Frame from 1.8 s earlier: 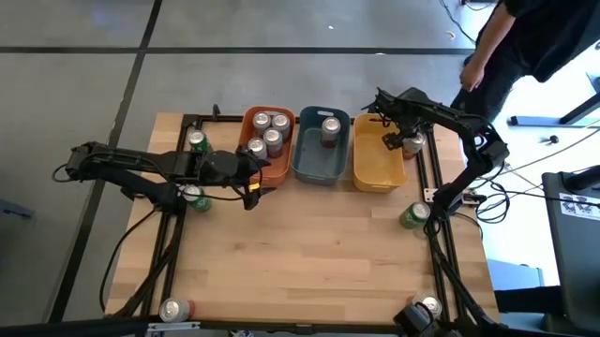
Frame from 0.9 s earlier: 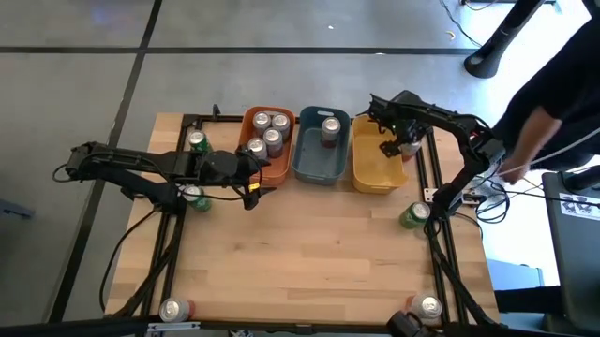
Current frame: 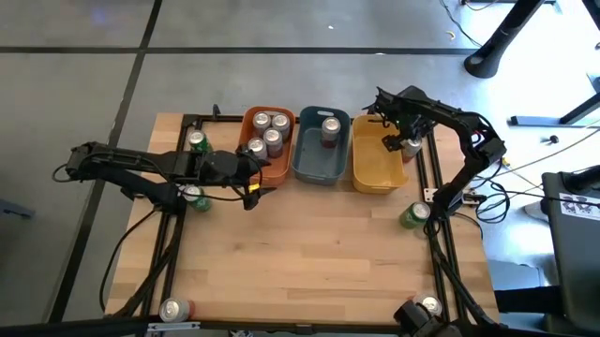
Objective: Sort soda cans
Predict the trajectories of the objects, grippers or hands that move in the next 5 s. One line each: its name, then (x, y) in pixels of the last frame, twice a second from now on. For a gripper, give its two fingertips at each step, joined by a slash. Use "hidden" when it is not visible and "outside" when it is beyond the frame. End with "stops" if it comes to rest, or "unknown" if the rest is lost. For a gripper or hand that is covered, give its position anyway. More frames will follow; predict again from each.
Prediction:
red and silver soda can: (410, 148) (409, 149) (409, 147) (410, 139) (401, 124) (354, 116) (317, 132) (324, 145) stops
robot's right gripper: (403, 149)/(422, 138) (402, 151)/(419, 141) (405, 150)/(420, 141) (407, 138)/(422, 130) (408, 122)/(425, 114) (357, 113)/(371, 102) (323, 135)/(332, 120) (330, 148)/(336, 133) (331, 152)/(337, 135) (330, 153)/(337, 133) (327, 156)/(334, 135)

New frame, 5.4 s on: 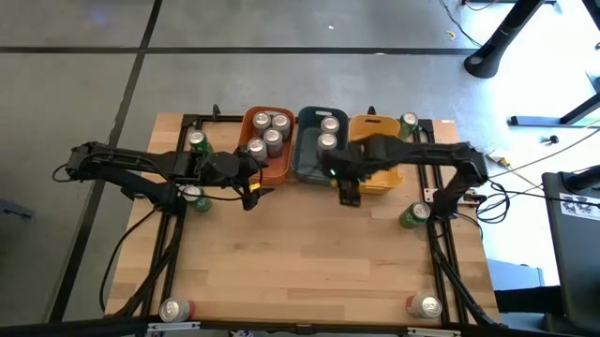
red and silver soda can: (424, 305) (424, 305) (424, 305) (424, 305) (424, 305) (424, 305) (424, 305) hidden hidden hidden (307, 126)
robot's left gripper: (269, 167)/(274, 189) (269, 167)/(274, 189) (272, 166)/(276, 188) (273, 167)/(278, 190) (276, 172)/(281, 194) (276, 172)/(281, 194) (276, 172)/(281, 194) (276, 172)/(280, 194) (273, 178)/(276, 200) (266, 177)/(268, 200) (260, 173)/(264, 195)
robot's right gripper: (344, 192)/(348, 168) (376, 237)/(381, 212) (390, 281)/(399, 257) (410, 310)/(419, 285) (426, 313)/(434, 286) (425, 319)/(432, 292) (424, 319)/(432, 293) (422, 316)/(429, 296) (368, 270)/(374, 251) (335, 205)/(341, 186) (316, 143)/(324, 126)

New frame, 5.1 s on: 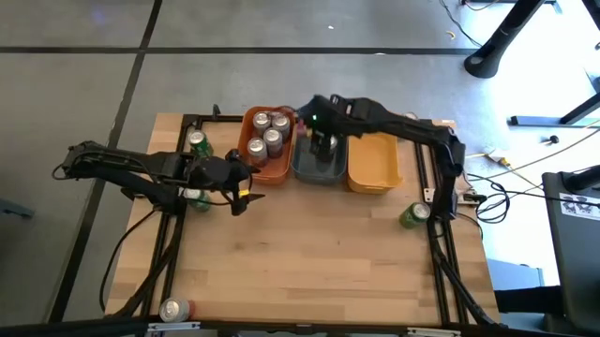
robot's left gripper: (261, 172)/(264, 195) (261, 172)/(265, 194) (263, 171)/(267, 194) (263, 171)/(267, 194) (263, 171)/(267, 194) (263, 172)/(267, 194) (267, 175)/(268, 199) (241, 228)/(235, 254) (220, 254)/(215, 276) (181, 283)/(180, 306) (171, 294)/(173, 318)
robot's right gripper: (316, 135)/(323, 119) (317, 128)/(323, 113) (317, 136)/(321, 121) (313, 137)/(318, 118) (312, 134)/(318, 114) (315, 163)/(318, 141) (317, 218)/(318, 194) (327, 241)/(333, 217) (319, 247)/(326, 224) (315, 252)/(323, 228) (315, 252)/(323, 229)

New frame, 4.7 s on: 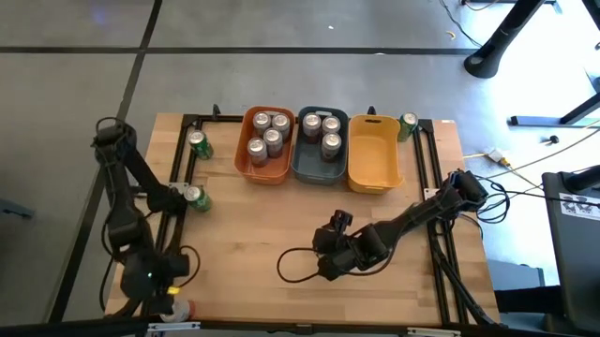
red and silver soda can: (177, 310) (177, 310) (177, 310) (178, 309) (179, 308) (187, 297) (205, 275) (249, 230) (287, 169) (301, 150) (307, 149)
robot's left gripper: (172, 291)/(172, 314) (171, 296)/(172, 321) (174, 295)/(173, 320) (176, 299)/(174, 326) (179, 296)/(177, 323) (182, 293)/(182, 313) (206, 270)/(207, 289) (248, 225)/(249, 243) (284, 156)/(289, 173) (301, 133)/(308, 147) (306, 139)/(313, 153)
robot's right gripper: (316, 252)/(323, 228) (316, 254)/(323, 231) (316, 255)/(322, 232) (315, 253)/(322, 230) (315, 253)/(322, 230) (316, 253)/(322, 230) (325, 250)/(331, 226) (337, 230)/(345, 206) (354, 197)/(364, 173) (355, 190)/(367, 168) (353, 191)/(365, 168)

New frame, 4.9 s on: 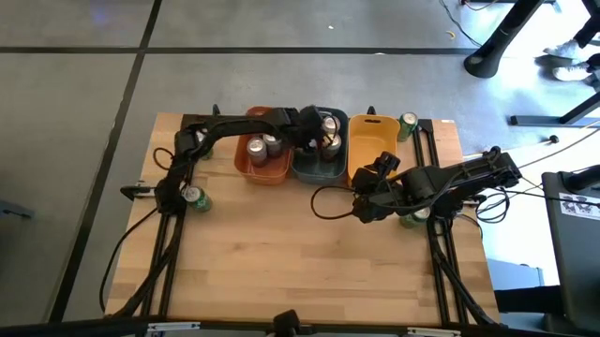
robot's left gripper: (306, 138)/(313, 152) (305, 140)/(312, 155) (306, 139)/(314, 154) (301, 144)/(306, 157) (296, 136)/(301, 150) (296, 147)/(300, 161) (302, 145)/(307, 161) (301, 136)/(306, 153) (283, 129)/(289, 147) (274, 131)/(280, 148) (272, 136)/(279, 151)
robot's right gripper: (353, 191)/(365, 168) (353, 191)/(365, 168) (354, 193)/(365, 170) (356, 194)/(366, 172) (352, 194)/(363, 172) (351, 195)/(361, 173) (350, 195)/(360, 173) (350, 194)/(360, 171) (363, 153)/(381, 135) (388, 109)/(409, 97) (397, 105)/(418, 98)

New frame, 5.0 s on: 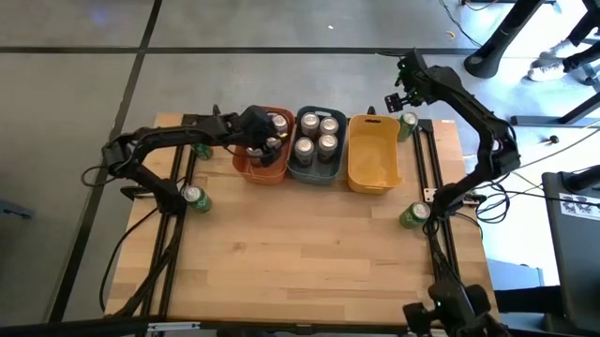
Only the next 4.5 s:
robot's right gripper: (397, 105)/(418, 98) (405, 121)/(419, 105) (406, 123)/(419, 107) (406, 125)/(418, 108) (406, 130)/(415, 111) (403, 136)/(411, 118) (402, 135)/(409, 117) (406, 134)/(413, 116) (409, 139)/(414, 123) (411, 138)/(416, 123)

